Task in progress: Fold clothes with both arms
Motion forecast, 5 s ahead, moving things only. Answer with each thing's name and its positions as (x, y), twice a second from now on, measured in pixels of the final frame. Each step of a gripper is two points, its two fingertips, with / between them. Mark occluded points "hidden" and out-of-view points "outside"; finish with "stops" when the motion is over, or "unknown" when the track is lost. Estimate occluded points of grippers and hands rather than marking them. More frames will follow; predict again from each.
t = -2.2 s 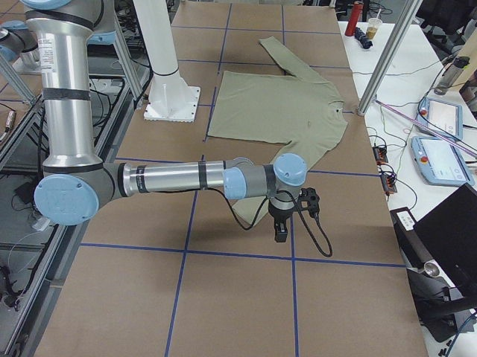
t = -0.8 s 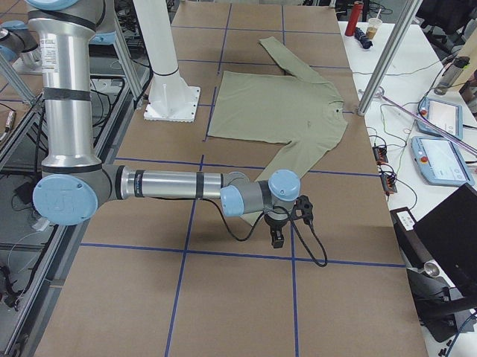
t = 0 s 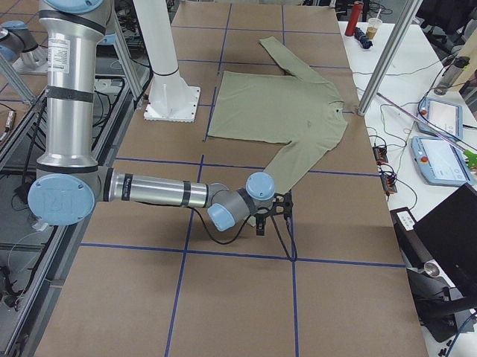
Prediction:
robot's right gripper: (261, 209)/(259, 231) (260, 214)/(257, 234) (261, 210)/(258, 229) (261, 209)/(258, 227) (258, 213)/(255, 228) (256, 214)/(254, 228) (255, 216)/(253, 228) (254, 221)/(253, 225) (254, 217)/(254, 217) (262, 167)/(262, 167) (280, 99)/(279, 100)

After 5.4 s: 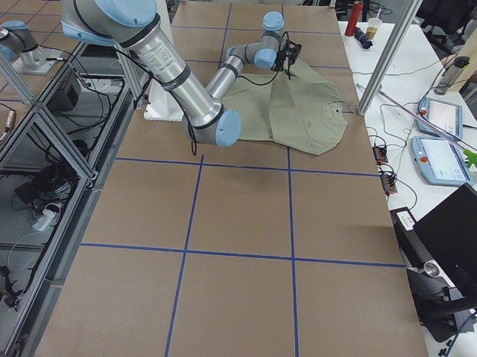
robot's left gripper: outside outside (268, 3)/(264, 8) (275, 17)/(274, 21) (275, 26)/(274, 30) (273, 32)/(272, 35) (272, 36)/(271, 39) stops
robot's right gripper: (281, 71)/(281, 71) (279, 61)/(279, 62) (280, 53)/(276, 62) (279, 61)/(272, 75) (277, 78)/(269, 93) (274, 84)/(266, 100) stops

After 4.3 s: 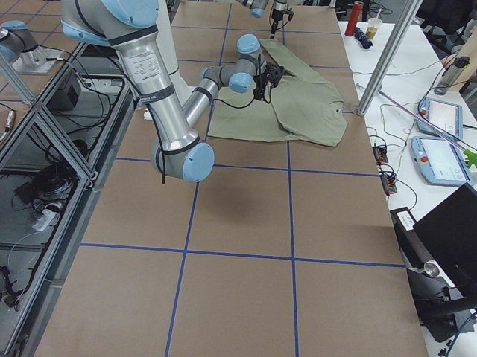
robot's left gripper: (271, 39)/(271, 40) (272, 39)/(272, 39) (277, 38)/(277, 38) (278, 59)/(278, 59) (284, 87)/(284, 87) (283, 115)/(283, 115) (282, 111)/(284, 113) (280, 78)/(281, 79) (269, 60)/(269, 61) stops
robot's right gripper: (272, 85)/(264, 100) (272, 84)/(264, 100) (275, 90)/(267, 106) (275, 113)/(268, 129) (273, 125)/(267, 142) (272, 129)/(267, 146) (272, 129)/(266, 146) (256, 120)/(247, 135) (227, 116)/(217, 129) (220, 123)/(210, 134) (217, 126)/(207, 136)

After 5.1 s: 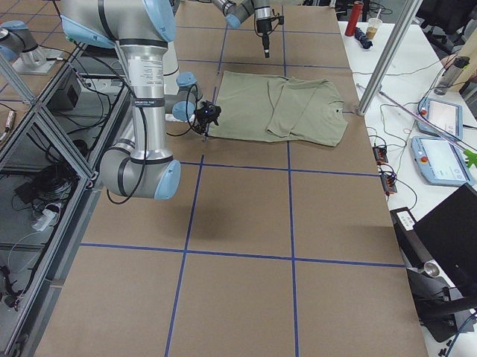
olive green long-sleeve shirt: (277, 109) (277, 109) (277, 109) (277, 109) (277, 109) (277, 109) (277, 109) (277, 109) (276, 109) (271, 108) (265, 108)
robot's left gripper: (267, 58)/(267, 59) (267, 58)/(267, 59) (261, 56)/(263, 57) (241, 55)/(243, 58) (229, 63)/(231, 68) (228, 67)/(230, 72) (228, 69)/(230, 74) (226, 71)/(227, 75) (225, 75)/(226, 75) (217, 71)/(217, 71) (207, 68)/(208, 68)
robot's right gripper: (216, 127)/(207, 136) (212, 131)/(209, 134) (210, 132)/(210, 132) (209, 131)/(208, 131) (208, 131)/(207, 131) (207, 130)/(207, 131) (207, 131)/(207, 131) (207, 131)/(207, 131) (207, 131)/(207, 131) (206, 132)/(206, 132) (199, 131)/(199, 131)

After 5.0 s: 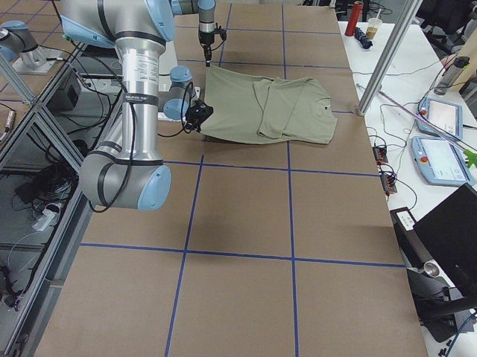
olive green long-sleeve shirt: (265, 108) (271, 109) (279, 109) (287, 110) (295, 110) stops
robot's left gripper: (208, 68)/(208, 68) (214, 64)/(214, 64) (246, 62)/(246, 62) (276, 59)/(276, 59) (291, 64)/(292, 64) (299, 68)/(299, 68) (303, 70)/(303, 70) (305, 69)/(305, 69) (306, 64)/(308, 68) (298, 60)/(300, 63) (294, 60)/(296, 62)
robot's right gripper: (199, 131)/(199, 131) (215, 123)/(214, 124) (248, 119)/(247, 120) (281, 126)/(281, 126) (303, 130)/(303, 130) (312, 133)/(312, 133) (315, 136)/(315, 136) (316, 138)/(316, 139) (319, 132)/(315, 137) (300, 118)/(292, 132) (277, 123)/(267, 135)

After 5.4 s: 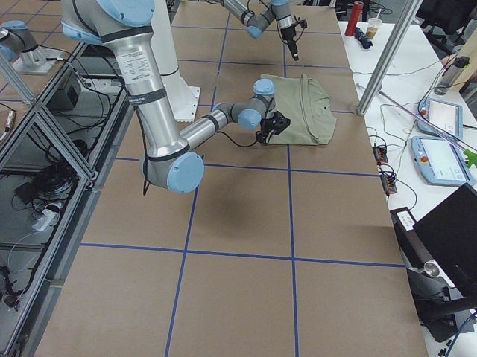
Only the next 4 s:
olive green long-sleeve shirt: (297, 110) (297, 110) (297, 110) (296, 110) (294, 112) (292, 113) (277, 118) (257, 125) (237, 132)
robot's left gripper: (294, 59)/(296, 62) (295, 59)/(297, 61) (295, 59)/(297, 61) (295, 58)/(297, 61) (295, 58)/(297, 61) (295, 57)/(297, 60) (288, 54)/(291, 56) (275, 59)/(278, 59) (264, 64)/(267, 66)
robot's right gripper: (276, 135)/(265, 144) (273, 137)/(262, 146) (270, 137)/(260, 144) (269, 140)/(264, 144) (268, 142)/(266, 143) (259, 137)/(259, 138) (219, 131)/(219, 131) (180, 133)/(180, 133) (180, 132)/(174, 136)

